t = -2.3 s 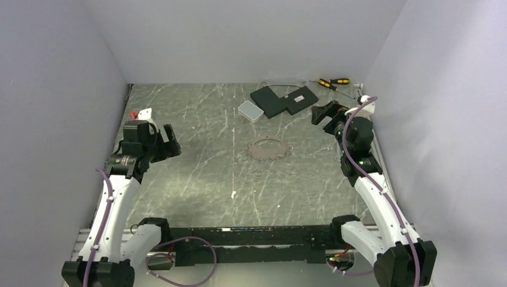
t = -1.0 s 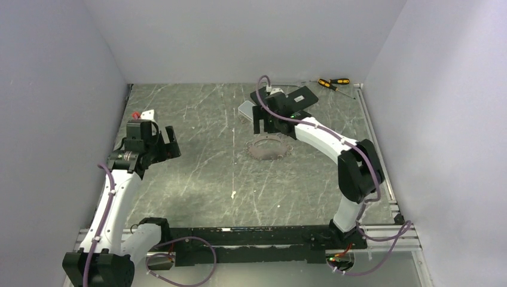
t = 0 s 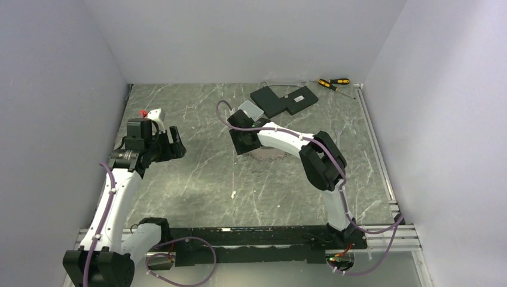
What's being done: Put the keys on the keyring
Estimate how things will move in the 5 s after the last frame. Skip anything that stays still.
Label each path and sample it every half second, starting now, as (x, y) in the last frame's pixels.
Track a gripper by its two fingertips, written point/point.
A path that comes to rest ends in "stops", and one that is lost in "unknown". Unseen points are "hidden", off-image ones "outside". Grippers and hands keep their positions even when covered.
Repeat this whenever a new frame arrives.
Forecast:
flat metal keyring plate: (269, 149) (269, 149) (269, 149) (264, 153) (254, 163) (245, 173) (240, 178) (240, 177) (239, 178) stops
robot's left gripper: (166, 153)/(185, 150) (166, 153)/(185, 150) (166, 153)/(185, 150) (171, 152)/(187, 150) (190, 147)/(202, 149) (211, 152)/(217, 156) (220, 159)/(224, 167) (226, 168)/(226, 176) (230, 169)/(230, 186) (231, 168)/(230, 179) (231, 175)/(231, 175)
robot's right gripper: (241, 152)/(250, 149) (245, 153)/(250, 151) (248, 152)/(249, 151) (251, 162)/(251, 162) (250, 170)/(250, 170) (243, 164)/(243, 164) (240, 172)/(240, 171) (240, 170)/(240, 170) (239, 168)/(239, 168) (237, 172)/(237, 172) (238, 172)/(238, 172)

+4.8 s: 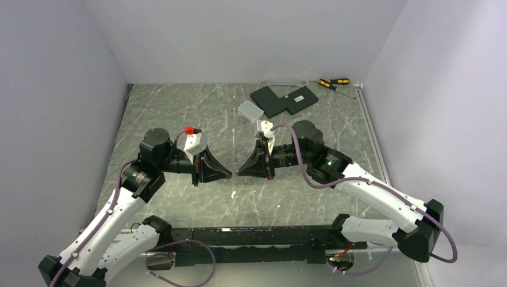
robot's left gripper: (231, 174)/(231, 175) (235, 171)/(235, 171) (238, 166)/(238, 166) (237, 161)/(237, 161) (236, 159)/(236, 159) stops
robot's right gripper: (237, 172)/(237, 172) (240, 168)/(240, 168) (240, 165)/(242, 159) (247, 168)/(252, 152) (242, 176)/(245, 160) (238, 176)/(239, 167) (236, 174)/(237, 167) (240, 171)/(242, 163) (242, 176)/(245, 167) (239, 172)/(242, 163) (236, 173)/(239, 164)

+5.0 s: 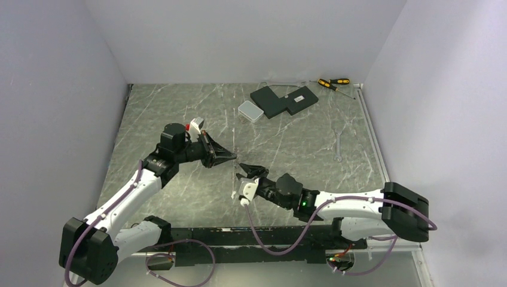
flat metal keyring plate: (236, 174) (236, 175) (237, 175) (238, 174) (242, 170) (240, 169) (234, 171) (233, 171) (238, 160) (241, 153) (230, 172)
robot's left gripper: (236, 156)/(236, 156) (236, 157)/(236, 157) (235, 157)/(235, 157) (235, 156)/(235, 156) (228, 160)/(233, 152) (210, 149)/(213, 152) (222, 158)/(223, 160) (231, 161)/(232, 163) (236, 155)/(236, 156) (237, 148)/(237, 149) (208, 141)/(219, 150)
robot's right gripper: (236, 173)/(239, 164) (235, 169)/(239, 160) (236, 165)/(237, 164) (237, 163)/(237, 163) (243, 159)/(243, 159) (245, 164)/(245, 164) (239, 155)/(239, 154) (235, 159)/(235, 159) (236, 159)/(236, 159) (237, 152)/(237, 151) (237, 153)/(237, 153)

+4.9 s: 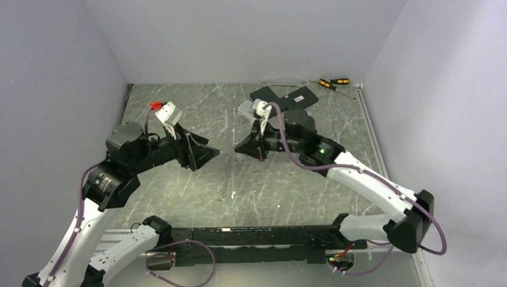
flat metal keyring plate: (228, 170) (237, 176) (232, 186) (234, 183) (234, 179) (233, 173) (232, 174) (245, 179) (239, 180) stops
robot's left gripper: (209, 140)/(220, 150) (225, 157)/(229, 161) (232, 162)/(234, 165) (234, 161)/(235, 163) (236, 160)/(236, 162) (237, 159)/(237, 159) (238, 159)/(238, 159) (237, 164)/(237, 164) stops
robot's right gripper: (235, 148)/(236, 148) (239, 165)/(239, 165) (238, 169)/(238, 169) (238, 166)/(238, 166) (237, 163)/(237, 163) (237, 162)/(237, 162) (239, 168)/(238, 162) (243, 172)/(243, 164) (243, 170)/(242, 163) (240, 168)/(240, 165) (239, 169)/(239, 167)

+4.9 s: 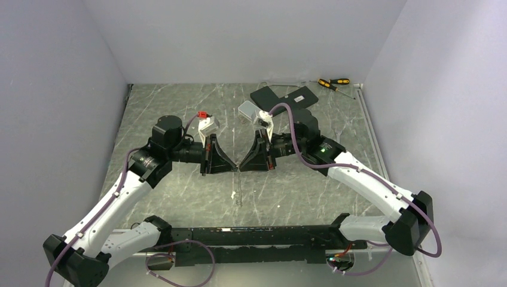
flat metal keyring plate: (239, 182) (244, 180) (245, 180) (241, 174) (244, 176) (243, 172) (238, 171) (235, 176) (231, 174) (232, 179) (233, 179)
robot's left gripper: (237, 168)/(237, 168) (236, 162)/(238, 171) (228, 158)/(229, 167) (231, 159)/(232, 166) (229, 161)/(230, 168) (231, 157)/(232, 166) stops
robot's right gripper: (239, 169)/(239, 167) (238, 167)/(238, 167) (241, 169)/(241, 169) (244, 164)/(244, 163) (245, 156)/(245, 156) (242, 158)/(242, 158) (237, 160)/(237, 160) stops

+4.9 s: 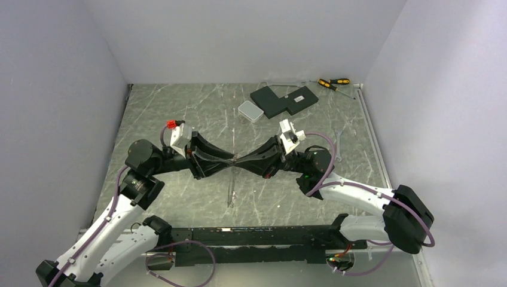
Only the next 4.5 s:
flat metal keyring plate: (232, 179) (235, 175) (233, 175) (232, 175) (236, 173) (231, 173) (224, 171) (222, 173) (220, 174) (219, 170)
robot's left gripper: (233, 156)/(234, 162) (231, 156)/(232, 161) (234, 156)/(234, 157) (234, 155)/(234, 155) (234, 157)/(234, 157) (226, 162)/(226, 162) (218, 158)/(218, 158) stops
robot's right gripper: (234, 162)/(234, 161) (235, 161)/(235, 161) (236, 160)/(236, 159) (235, 160)/(235, 156) (240, 165)/(240, 151) (241, 158)/(245, 143) (229, 123)/(244, 115) (229, 120)/(241, 117) (234, 120)/(246, 117) (238, 121)/(247, 119)

